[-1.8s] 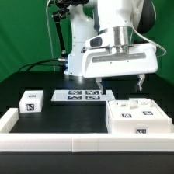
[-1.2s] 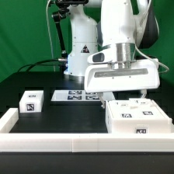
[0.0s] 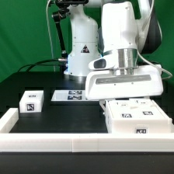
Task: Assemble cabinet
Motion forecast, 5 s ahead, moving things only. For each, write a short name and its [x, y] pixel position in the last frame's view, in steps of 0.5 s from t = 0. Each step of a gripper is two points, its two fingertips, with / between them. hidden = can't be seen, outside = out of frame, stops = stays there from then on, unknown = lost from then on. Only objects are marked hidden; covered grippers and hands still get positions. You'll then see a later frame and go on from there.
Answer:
white cabinet body with doors: [136, 117] [136, 117] [133, 116] [132, 116] [132, 110] [131, 104] [132, 103] stops
gripper: [110, 116]/[140, 114] [112, 117]/[137, 115] [118, 116]/[125, 115] [121, 116]/[122, 116] [121, 98]/[121, 98] [124, 86]/[124, 86] [125, 84]/[125, 84] [127, 75]/[127, 75] [128, 74]/[128, 74] [129, 69]/[129, 69] [130, 67]/[130, 67]

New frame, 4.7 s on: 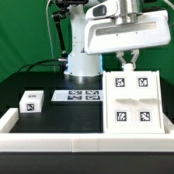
white cabinet body with doors: [132, 102] [133, 103] [133, 105] [134, 107] [135, 109] stops
gripper: [129, 69]/[129, 69] [131, 65]/[131, 65] [134, 67]/[134, 67] [127, 69]/[141, 67] [117, 71]/[150, 66] [74, 80]/[105, 78] [52, 80]/[82, 79] [36, 83]/[65, 81] [27, 86]/[55, 85] [16, 92]/[43, 90] [12, 96]/[39, 95]

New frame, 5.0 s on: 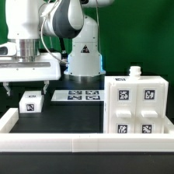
white rectangular cabinet top: [32, 101] [32, 102] [32, 102] [33, 102] [32, 101] [43, 92] [70, 77] [90, 69] [98, 63] [115, 54] [122, 57]
gripper: [12, 96]/[39, 95] [15, 93]/[43, 92] [18, 97]/[45, 96] [18, 101]/[45, 100] [22, 101]/[41, 100] [31, 90]/[50, 90] [67, 71]/[88, 70] [76, 71]/[97, 71] [90, 59]/[113, 58] [102, 55]/[126, 53] [107, 54]/[132, 52]

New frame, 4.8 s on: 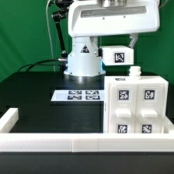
white rectangular cabinet top: [117, 55] [131, 59] [136, 60] [139, 63] [140, 68] [141, 69] [140, 69] [139, 69] [138, 69] stops
gripper: [102, 56]/[126, 54] [115, 58]/[141, 56] [119, 61]/[145, 59] [121, 65]/[147, 62] [122, 70]/[147, 67] [122, 70]/[148, 67] [122, 70]/[148, 67] [123, 69]/[150, 68] [127, 69]/[153, 68] [132, 68]/[154, 68] [136, 68]/[152, 68]

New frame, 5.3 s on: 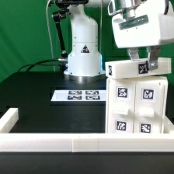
gripper: [139, 68]/[150, 69] [143, 67]/[146, 69] [148, 66]/[143, 70] [149, 66]/[144, 70] [147, 55]/[144, 59] [144, 56]/[153, 59] [137, 53]/[170, 52] [133, 55]/[172, 50] [130, 57]/[167, 51] [132, 58]/[162, 51] [129, 67]/[153, 59]

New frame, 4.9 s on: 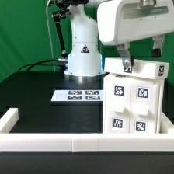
white rectangular cabinet top: [136, 68] [136, 68] [138, 68] [138, 69] [139, 69] [138, 69] [135, 69] [136, 69] [138, 69] [140, 69] [139, 68]
gripper: [131, 65]/[154, 58] [127, 70]/[150, 63] [130, 69]/[147, 64] [127, 69]/[149, 64] [125, 68]/[150, 64] [123, 68]/[151, 65] [123, 67]/[150, 66] [125, 66]/[146, 67] [130, 66]/[143, 67] [136, 65]/[141, 67] [140, 63]/[135, 67]

